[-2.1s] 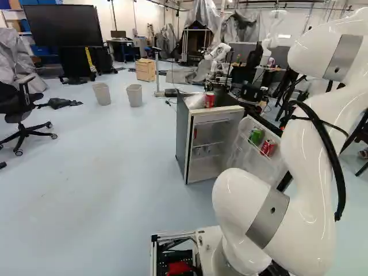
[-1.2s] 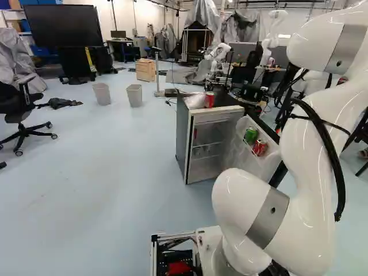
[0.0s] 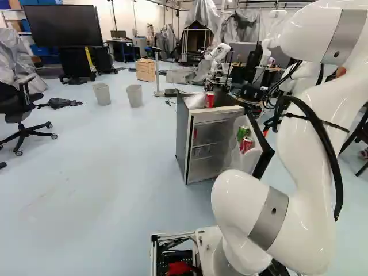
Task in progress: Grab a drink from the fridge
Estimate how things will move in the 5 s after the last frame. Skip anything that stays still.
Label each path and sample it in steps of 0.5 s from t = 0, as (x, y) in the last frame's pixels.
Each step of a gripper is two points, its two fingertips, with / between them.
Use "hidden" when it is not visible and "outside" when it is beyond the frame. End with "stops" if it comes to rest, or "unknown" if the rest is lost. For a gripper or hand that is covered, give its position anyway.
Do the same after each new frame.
black mini fridge door: (246, 159) (242, 160) (238, 161) (234, 161) (230, 161) (226, 161) (223, 160) (221, 159) (219, 159) (217, 158) (216, 156)
robot's right gripper: (265, 138)/(292, 150) (259, 138)/(287, 150) (254, 138)/(281, 149) (248, 139)/(276, 149) (243, 139)/(270, 148) (238, 139)/(264, 147) (233, 138)/(259, 145) (228, 136)/(253, 143) (225, 134)/(249, 140) (222, 133)/(246, 138) (221, 134)/(244, 139)

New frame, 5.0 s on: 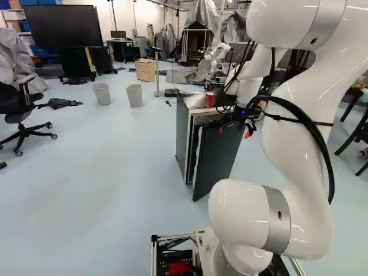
black mini fridge door: (216, 156) (216, 155) (215, 152) (214, 150) stops
robot's right gripper: (221, 134)/(244, 139) (220, 130)/(242, 135) (220, 125)/(242, 129) (221, 121)/(242, 125) (220, 123)/(242, 127) (219, 124)/(241, 126) (214, 121)/(237, 121) (212, 119)/(232, 117) stops

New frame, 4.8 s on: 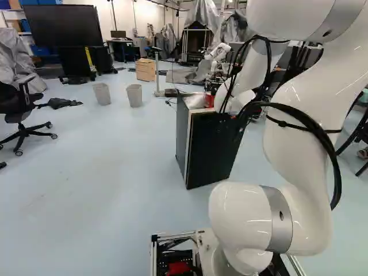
robot's right gripper: (210, 119)/(230, 117) (210, 121)/(230, 119) (209, 122)/(229, 119) (209, 121)/(229, 119) (209, 121)/(229, 119) (209, 121)/(228, 118) (209, 122)/(229, 120) (209, 123)/(230, 121) (206, 117)/(227, 114) (204, 107)/(225, 105) (201, 99)/(222, 96)

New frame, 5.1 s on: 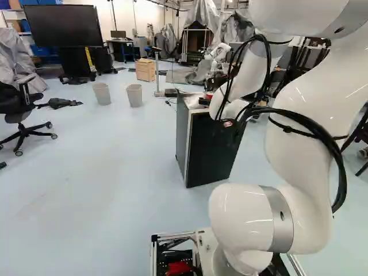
robot's right gripper: (201, 98)/(222, 96) (197, 95)/(217, 92) (197, 92)/(217, 91) (199, 95)/(219, 95) (200, 97)/(217, 97) (205, 96)/(211, 96) (205, 91)/(212, 91) (206, 88)/(213, 88) (205, 89)/(212, 89) (203, 92)/(210, 92) (200, 99)/(208, 99)

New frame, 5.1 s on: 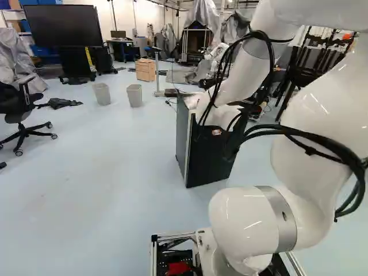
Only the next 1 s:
red soda can: hidden (203, 114) (202, 122)
robot's right gripper: (200, 101)/(208, 101) (198, 111)/(207, 111) (198, 119)/(206, 119)

